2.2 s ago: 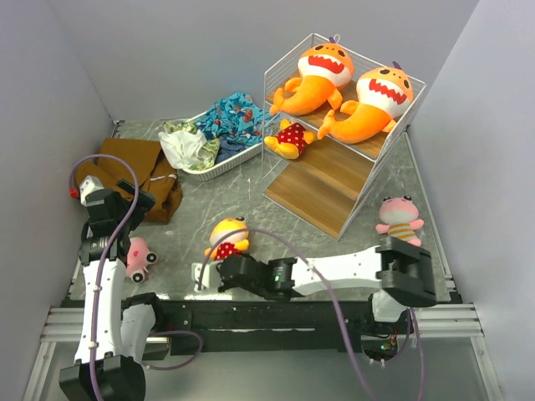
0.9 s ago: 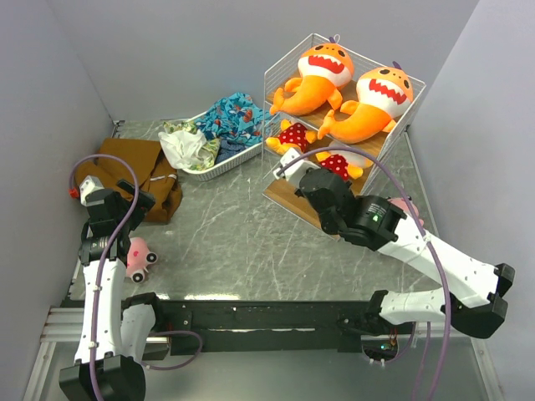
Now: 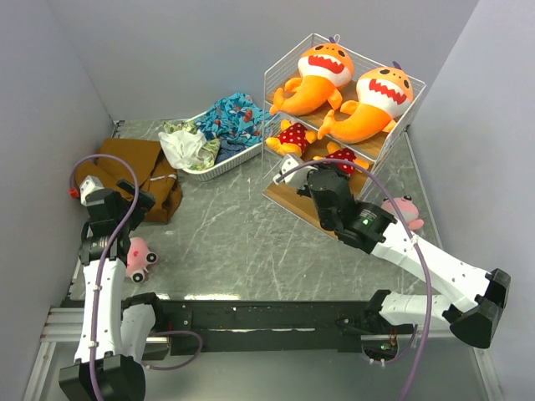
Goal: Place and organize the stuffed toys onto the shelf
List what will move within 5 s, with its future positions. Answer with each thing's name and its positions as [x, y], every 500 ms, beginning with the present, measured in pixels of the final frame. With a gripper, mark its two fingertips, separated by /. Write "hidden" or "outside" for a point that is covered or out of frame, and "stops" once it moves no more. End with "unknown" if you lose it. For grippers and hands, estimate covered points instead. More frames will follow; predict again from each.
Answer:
pink plush in striped shirt: [129, 252] [129, 252] [129, 252] [128, 252] [119, 232] [150, 217] [218, 216] [243, 237] [247, 240] [244, 235] [238, 231]
robot's left gripper: [132, 217]/[150, 195] [127, 221]/[145, 198] [118, 248]/[125, 218] [115, 267]/[115, 237] [116, 250]/[116, 250] [154, 211]/[154, 210] [206, 217]/[206, 217] [236, 239]/[236, 239] [231, 221]/[243, 229] [155, 192]/[179, 178] [139, 206]/[164, 190]
robot's right gripper: [327, 170]/[332, 163] [327, 174]/[335, 163] [316, 189]/[327, 170] [295, 210]/[305, 189] [283, 222]/[293, 200] [267, 232]/[276, 208] [259, 248]/[261, 220] [267, 248]/[262, 223] [260, 250]/[260, 250] [251, 234]/[251, 234] [217, 263]/[224, 247]

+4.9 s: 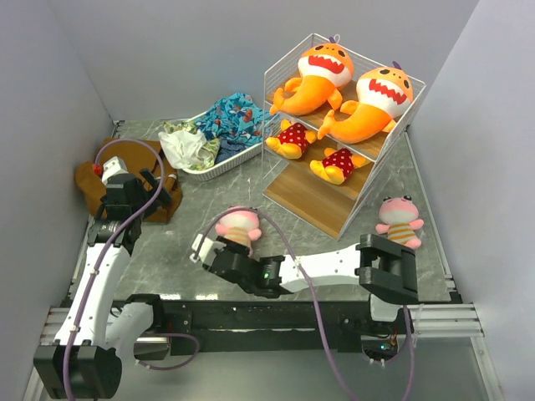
pink plush in striped shirt: [238, 231] [239, 233] [244, 229] [260, 216] [291, 189] [290, 184] stops
robot's right gripper: [222, 254]/[228, 243] [224, 266]/[228, 243] [232, 267]/[234, 252] [257, 225]/[257, 225] [282, 200]/[282, 200] [281, 194]/[281, 194] [282, 194]/[283, 191] [281, 195]/[287, 186] [269, 202]/[279, 187] [267, 140]/[288, 127] [350, 75]/[384, 75]

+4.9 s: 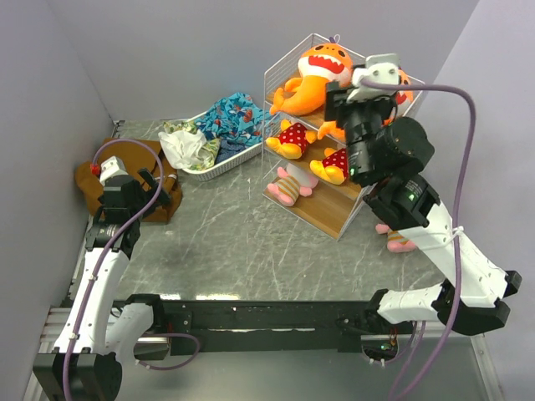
pink plush in striped shirt: [400, 223] [400, 223] [400, 223] [400, 223] [400, 223] [400, 223] [400, 223] [400, 222] [448, 194] [500, 107] [438, 71]
robot's left gripper: [137, 205]/[162, 189] [137, 205]/[163, 189] [141, 205]/[166, 189] [147, 204]/[173, 190] stops
robot's right gripper: [334, 80]/[367, 76] [439, 70]/[472, 86] [467, 132]/[489, 154] [431, 198]/[445, 218] [410, 219]/[419, 238] [409, 224]/[416, 246] [410, 227]/[416, 249] [410, 241]/[411, 242] [450, 193]/[450, 193] [509, 110]/[509, 110] [461, 77]/[461, 77]

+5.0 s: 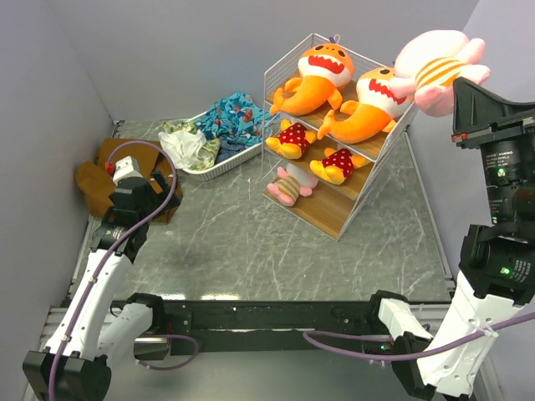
pink plush in striped shirt: [437, 71] [370, 82] [285, 128] [242, 178] [222, 220] [222, 237] [221, 247] [222, 247] [223, 247] [236, 238] [266, 231]
robot's left gripper: [146, 204]/[173, 191] [148, 203]/[175, 190] [150, 183]/[172, 177] [144, 191]/[167, 180] [132, 206]/[158, 191] stops
robot's right gripper: [459, 74]/[459, 74] [411, 79]/[411, 79] [312, 117]/[312, 117] [256, 182]/[256, 182] [236, 218]/[236, 218] [236, 248]/[238, 248] [228, 268]/[238, 263] [241, 283]/[239, 263] [243, 277]/[234, 260] [238, 260]/[238, 260] [263, 250]/[263, 250]

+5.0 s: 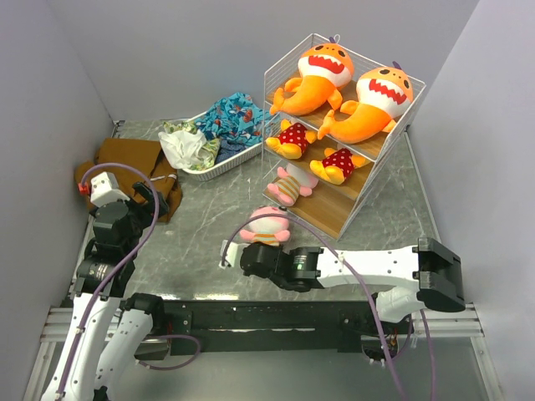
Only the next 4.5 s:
pink plush in striped shirt: [267, 231] [309, 217] [326, 206] [323, 204] [331, 205] stops
robot's left gripper: [132, 207]/[160, 192] [133, 207]/[160, 192] [134, 207]/[161, 193] [134, 207]/[161, 193] [134, 207]/[161, 193] [134, 207]/[161, 193] [134, 207]/[161, 193] [134, 207]/[162, 193] [167, 200]/[192, 202] [190, 208]/[207, 222]
robot's right gripper: [263, 250]/[263, 250] [297, 233]/[297, 233] [314, 219]/[314, 219] [312, 214]/[312, 213] [319, 218]/[322, 213] [318, 219]/[323, 210] [317, 216]/[324, 205] [302, 227]/[310, 215] [267, 218]/[294, 199] [300, 215]/[323, 209]

